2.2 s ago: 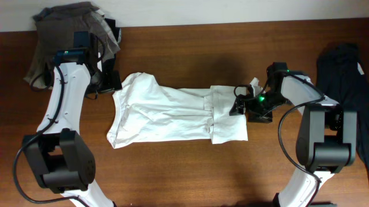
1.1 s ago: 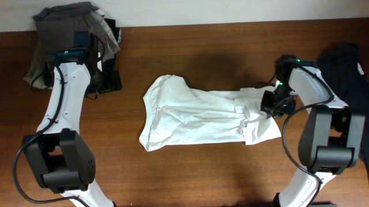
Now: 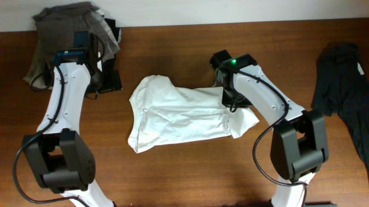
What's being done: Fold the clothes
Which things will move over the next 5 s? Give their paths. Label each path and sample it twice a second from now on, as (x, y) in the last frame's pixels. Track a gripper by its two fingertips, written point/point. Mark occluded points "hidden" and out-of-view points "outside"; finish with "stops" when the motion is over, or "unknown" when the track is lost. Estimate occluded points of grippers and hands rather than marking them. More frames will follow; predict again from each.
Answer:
robot's right gripper: (244, 105)/(244, 105) (223, 107)/(225, 107) (197, 116)/(206, 115) (217, 91)/(220, 91) (212, 120)/(212, 120) (215, 130)/(215, 130) (217, 94)/(218, 94) (206, 97)/(207, 97) (218, 88)/(218, 88) (210, 133)/(211, 133) (223, 129)/(225, 129)

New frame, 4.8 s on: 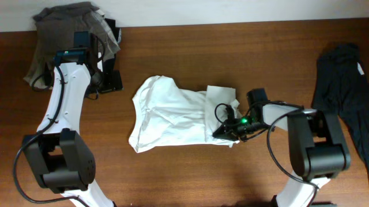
robot's left gripper: (90, 95)/(118, 88) (104, 95)/(129, 87) (120, 106)/(142, 99) (127, 112)/(147, 106) (143, 115)/(164, 111) (160, 114)/(161, 114) (143, 116)/(143, 116) (133, 100)/(133, 100) (179, 104)/(180, 104) (189, 105)/(193, 106) (193, 103)/(207, 106)
robot's right gripper: (215, 136)/(215, 136) (228, 112)/(244, 118) (230, 115)/(247, 120) (231, 115)/(248, 121) (231, 115)/(248, 121) (231, 115)/(248, 121) (231, 117)/(250, 123) (216, 119)/(235, 123) (199, 122)/(214, 127) (199, 122)/(213, 127) (209, 122)/(225, 129)

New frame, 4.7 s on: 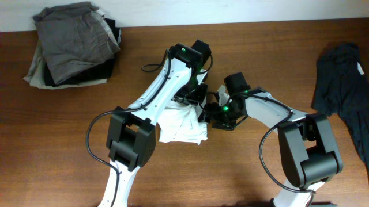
white t-shirt with green print: (183, 114) (182, 112) (182, 111) (182, 111) (182, 111) (186, 111) (189, 112) (190, 112) (190, 112) (190, 112) (198, 109)
robot's left gripper: (191, 105)/(198, 106) (194, 100)/(209, 103) (152, 76)/(174, 78) (137, 98)/(160, 96) (149, 116)/(169, 111) (178, 114)/(178, 114) (198, 117)/(201, 118) (198, 115)/(210, 119) (130, 84)/(152, 82) (127, 94)/(151, 91) (127, 95)/(151, 92)
robot's right gripper: (198, 122)/(213, 127) (231, 106)/(248, 115) (248, 105)/(265, 115) (247, 106)/(265, 115) (247, 106)/(265, 115) (247, 106)/(265, 115) (247, 105)/(265, 115) (247, 105)/(265, 115) (219, 86)/(236, 90) (192, 87)/(210, 88) (206, 89)/(207, 89)

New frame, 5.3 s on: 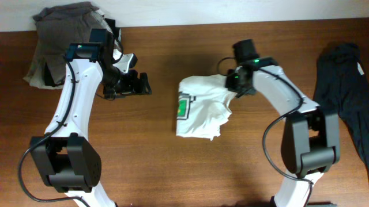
white t-shirt with green print: (204, 106) (207, 105) (207, 105) (208, 106) (212, 108) (213, 109) stops
robot's left gripper: (127, 96)/(151, 92) (127, 96)/(151, 92) (127, 95)/(151, 92) (127, 96)/(151, 92) (127, 96)/(151, 92) (129, 94)/(154, 91) (133, 94)/(158, 92) (134, 90)/(159, 89) (163, 110)/(184, 110) (178, 114)/(198, 111) (195, 112)/(210, 108)
robot's right gripper: (233, 86)/(240, 88) (233, 94)/(254, 100) (209, 115)/(227, 117) (229, 116)/(229, 116) (236, 139)/(251, 141) (223, 110)/(236, 112) (213, 140)/(221, 141) (217, 129)/(234, 131) (232, 99)/(261, 99) (256, 100)/(286, 105) (256, 101)/(286, 105)

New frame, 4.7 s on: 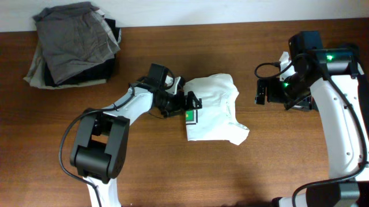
white t-shirt with green print: (213, 109) (218, 108) (188, 85) (146, 57) (107, 38) (84, 38) (73, 45) (74, 45) (73, 47) (76, 50) (78, 50)
robot's left gripper: (183, 113)/(202, 108) (202, 113)/(203, 113) (182, 91)/(182, 91) (137, 42)/(138, 42) (92, 17)/(92, 17) (61, 32)/(63, 33) (42, 66)/(67, 59) (49, 64)/(73, 54) (76, 67)/(77, 67) (81, 73)/(86, 69) (71, 66)/(83, 55)
robot's right gripper: (256, 100)/(286, 105) (256, 102)/(286, 106) (257, 105)/(288, 109) (259, 110)/(290, 113) (260, 113)/(292, 116) stops

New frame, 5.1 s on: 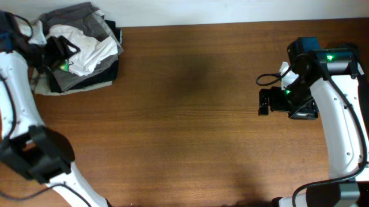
robot's left gripper: (65, 57)/(78, 47) (35, 23)/(35, 23) (54, 56)/(54, 56) (41, 29)/(41, 29) (85, 65)/(85, 65) (85, 58)/(86, 57) (60, 66)/(90, 57) (96, 98)/(128, 100) (104, 111)/(135, 116) stops
robot's right gripper: (260, 113)/(292, 116) (259, 112)/(291, 116) (260, 116)/(292, 120) (260, 116)/(292, 119) (260, 115)/(292, 119) (259, 113)/(291, 117) (265, 117)/(298, 122) (275, 142)/(309, 146) (273, 123)/(305, 129) (272, 111)/(305, 116) (268, 111)/(300, 115)

